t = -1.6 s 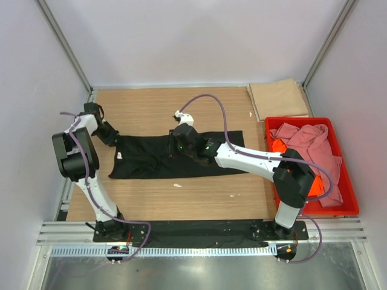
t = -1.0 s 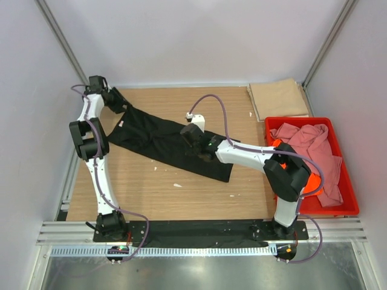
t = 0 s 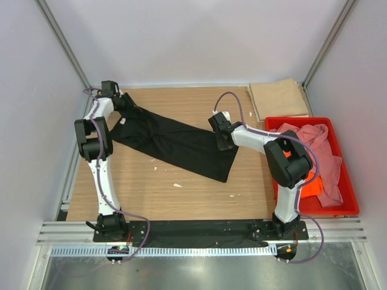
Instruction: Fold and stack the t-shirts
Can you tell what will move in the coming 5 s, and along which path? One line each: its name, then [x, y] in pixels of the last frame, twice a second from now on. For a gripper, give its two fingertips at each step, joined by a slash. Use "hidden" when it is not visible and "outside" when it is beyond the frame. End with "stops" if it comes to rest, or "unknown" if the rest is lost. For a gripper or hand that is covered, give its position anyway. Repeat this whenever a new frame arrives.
black t-shirt: [172, 143] [172, 142] [171, 140] [169, 144] [169, 151] [170, 148] [169, 141] [169, 141] [168, 145] [166, 151] [166, 151]
robot's left gripper: [138, 116]/[142, 111] [142, 108]/[146, 104] [140, 104]/[145, 98] [137, 123]/[143, 118] [128, 131]/[133, 126] [129, 118]/[134, 114] [135, 112]/[142, 106] [126, 134]/[135, 128] [136, 167]/[146, 162] [138, 182]/[146, 176] [154, 166]/[159, 163]
robot's right gripper: [225, 147]/[228, 147] [223, 158]/[226, 158] [223, 162]/[225, 161] [211, 174]/[214, 173] [207, 177]/[214, 175] [216, 152]/[224, 151] [209, 150]/[217, 150] [202, 168]/[209, 167] [199, 185]/[199, 185] [191, 197]/[199, 196] [189, 108]/[197, 109]

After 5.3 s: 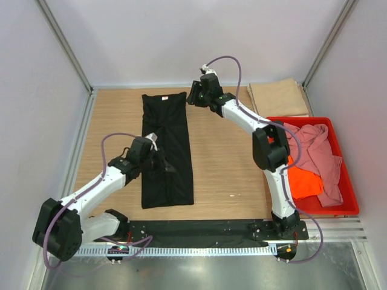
black t-shirt: [166, 151] [166, 151] [169, 152] [168, 154] [170, 153] [175, 148] [178, 145] stops
robot's left gripper: [170, 172]/[175, 170] [190, 182]/[195, 181] [193, 184]/[199, 183] [190, 189]/[195, 189] [190, 191]/[196, 191] [195, 191]/[200, 190] [194, 170]/[204, 170] [137, 155]/[145, 149] [140, 165]/[148, 159] [138, 166]/[147, 161] [148, 172]/[156, 168]
robot's right gripper: [187, 101]/[194, 101] [186, 102]/[192, 103] [183, 100]/[188, 101] [184, 99]/[187, 100] [191, 98]/[191, 98] [201, 94]/[201, 94] [207, 96]/[213, 97] [196, 138]/[204, 141] [194, 186]/[202, 189] [193, 196]/[200, 198] [203, 197]/[203, 197]

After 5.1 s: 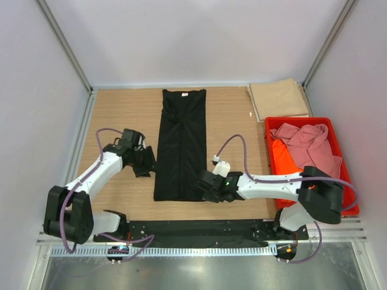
black t-shirt: [181, 147] [187, 152] [191, 157] [192, 158] [192, 159] [192, 159] [192, 155] [192, 145] [192, 137] [191, 134] [191, 134]
robot's left gripper: [151, 175]/[160, 171] [159, 200]/[167, 196] [171, 207]/[177, 205] [165, 211]/[172, 209] [167, 215]/[172, 214] [170, 213]/[170, 213] [175, 196]/[175, 196] [174, 166]/[174, 165] [173, 132]/[173, 132] [168, 128]/[168, 128] [163, 130]/[167, 127]
robot's right gripper: [206, 197]/[206, 197] [224, 205]/[224, 205] [223, 206]/[223, 206] [221, 209]/[221, 209] [220, 211]/[220, 211] [220, 212]/[220, 212] [216, 198]/[216, 198] [220, 166]/[220, 166] [216, 134]/[216, 134] [212, 124]/[212, 124] [211, 123]/[214, 123]

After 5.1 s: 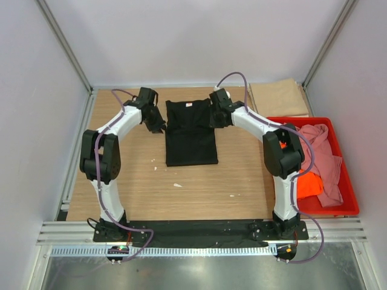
robot's left gripper: [164, 132]/[167, 130] [170, 139]/[171, 139] [172, 126]/[173, 126] [168, 118]/[169, 118] [170, 140]/[171, 140] [163, 142]/[169, 139] [164, 167]/[170, 164] [168, 165]/[171, 164] [170, 166]/[170, 166] [166, 167]/[172, 165] [170, 163]/[170, 163]
robot's right gripper: [212, 127]/[213, 127] [210, 136]/[210, 136] [206, 125]/[207, 125] [211, 121]/[212, 121] [215, 135]/[216, 135] [213, 140]/[218, 141] [216, 160]/[221, 160] [216, 159]/[218, 160] [222, 167]/[222, 167] [218, 162]/[223, 163] [220, 162]/[220, 162]

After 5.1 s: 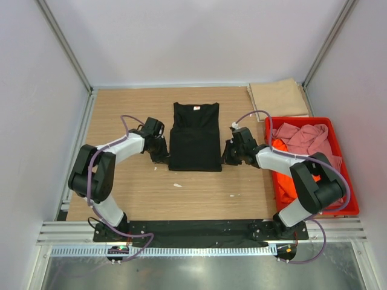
black t-shirt: [195, 138] [195, 141] [195, 143] [195, 143] [195, 143] [196, 143] [198, 146] [201, 149] [202, 142] [201, 129] [200, 116]
robot's left gripper: [170, 163]/[170, 163] [168, 168]/[168, 168] [164, 172]/[168, 171] [164, 170]/[171, 167] [166, 176]/[171, 173] [169, 175]/[169, 175] [173, 178]/[173, 178] [175, 184]/[175, 184] [178, 147]/[178, 147] [179, 108]/[179, 108] [178, 101]/[178, 101]
robot's right gripper: [220, 162]/[220, 162] [223, 170]/[223, 170] [223, 170]/[223, 170] [224, 169]/[229, 171] [221, 174]/[226, 178] [222, 175]/[224, 176] [227, 181]/[227, 181] [233, 183]/[233, 183] [229, 151]/[229, 151] [228, 111]/[228, 111] [222, 106]/[222, 106]

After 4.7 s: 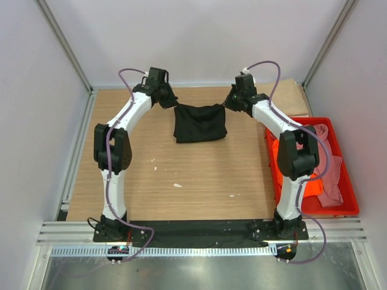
black t-shirt: [200, 123] [199, 112] [198, 101] [196, 96] [197, 97] [197, 99] [198, 116] [198, 133] [200, 147] stops
robot's left gripper: [178, 103]/[178, 103] [177, 98]/[177, 98] [176, 78]/[176, 78] [169, 81]/[170, 80] [165, 91]/[169, 88] [171, 103]/[176, 100] [176, 107]/[177, 106] [175, 124]/[175, 124] [171, 161]/[175, 160] [173, 132]/[179, 130] [178, 133]/[184, 130]
robot's right gripper: [224, 105]/[224, 105] [221, 100]/[221, 100] [219, 77]/[219, 77] [218, 82]/[219, 83] [220, 78]/[226, 83] [216, 95]/[223, 98] [216, 107]/[218, 108] [219, 128]/[219, 128] [224, 162]/[224, 162] [222, 146]/[231, 148] [226, 136]/[227, 136]

